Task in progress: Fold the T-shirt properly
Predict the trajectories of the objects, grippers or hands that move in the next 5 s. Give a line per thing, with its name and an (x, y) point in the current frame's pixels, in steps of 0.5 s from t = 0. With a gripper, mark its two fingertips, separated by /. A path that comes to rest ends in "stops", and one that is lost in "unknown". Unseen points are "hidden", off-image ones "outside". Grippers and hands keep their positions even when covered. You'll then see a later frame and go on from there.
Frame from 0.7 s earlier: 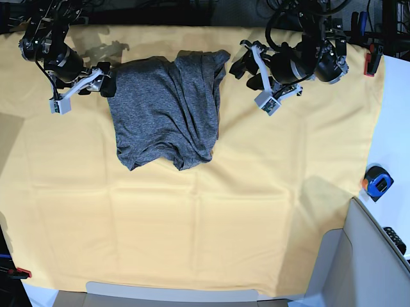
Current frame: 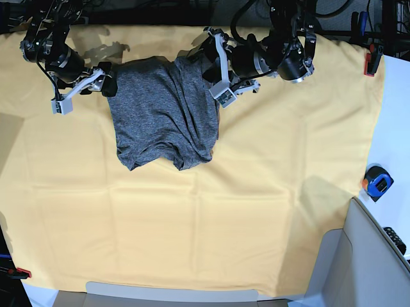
robot's left gripper: (204, 71)/(191, 55) (205, 70)/(193, 58) (209, 64)/(206, 61) (230, 67)/(227, 64) (240, 90)/(231, 82) (230, 87)/(214, 72) (205, 70)/(190, 56) (206, 67)/(202, 63) (220, 69)/(217, 66) (221, 71)/(215, 64) (226, 79)/(217, 67)
robot's right gripper: (117, 86)/(97, 85) (117, 86)/(97, 85) (119, 84)/(113, 85) (112, 82)/(111, 82) (114, 82)/(113, 82) (113, 82)/(113, 82) (113, 82)/(113, 82) (112, 82)/(111, 82) (106, 80)/(105, 80) (112, 81)/(111, 81) (115, 89)/(100, 91)

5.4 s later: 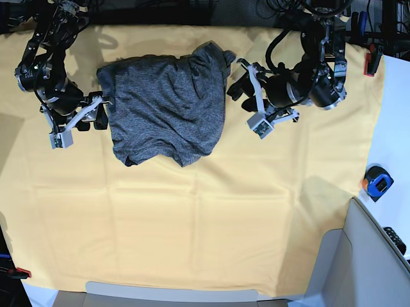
robot's left gripper: (244, 101)/(232, 90) (203, 124)/(201, 121) (181, 135)/(178, 133) (221, 177)/(218, 176) (213, 110)/(211, 108) (206, 80)/(204, 78) (220, 81)/(218, 79) (294, 133)/(291, 132) (346, 14)/(344, 15) outside outside
robot's right gripper: (108, 119)/(93, 120) (149, 111)/(149, 111) (144, 87)/(144, 87) (140, 84)/(140, 85) (150, 120)/(150, 120) (148, 119)/(148, 119) (128, 151)/(128, 151) (57, 155)/(57, 155) outside outside outside

